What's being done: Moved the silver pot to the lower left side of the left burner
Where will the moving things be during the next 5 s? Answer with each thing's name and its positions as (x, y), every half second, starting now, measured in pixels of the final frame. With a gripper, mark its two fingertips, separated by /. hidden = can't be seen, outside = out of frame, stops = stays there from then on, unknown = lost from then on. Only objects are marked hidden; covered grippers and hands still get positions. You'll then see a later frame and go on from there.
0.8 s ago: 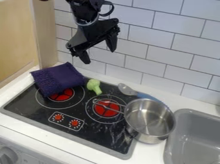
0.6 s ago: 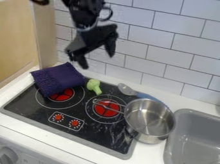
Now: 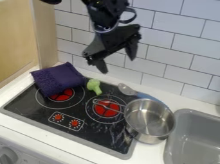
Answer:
silver pot: (148, 121) (148, 121) (148, 121) (148, 121) (148, 121) (149, 121) (149, 122) (151, 118) (128, 89) (74, 77) (41, 85)
black robot gripper: (105, 73)/(132, 60) (103, 102)/(133, 91) (104, 131)/(135, 119) (111, 144)/(140, 131) (117, 144)/(143, 132) (126, 139)/(137, 134) (129, 137)/(135, 134) (128, 130)/(134, 127) (100, 102)/(107, 99) (45, 97)/(53, 92) (16, 101)/(24, 97)

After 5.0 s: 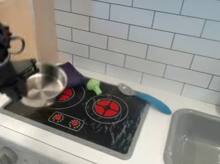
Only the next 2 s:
silver pot: (41, 85) (33, 97) (27, 102) stops
black robot gripper: (16, 101)/(24, 97) (10, 113)/(18, 109) (5, 120)/(14, 112) (3, 115)/(17, 104) (1, 110)/(20, 97)

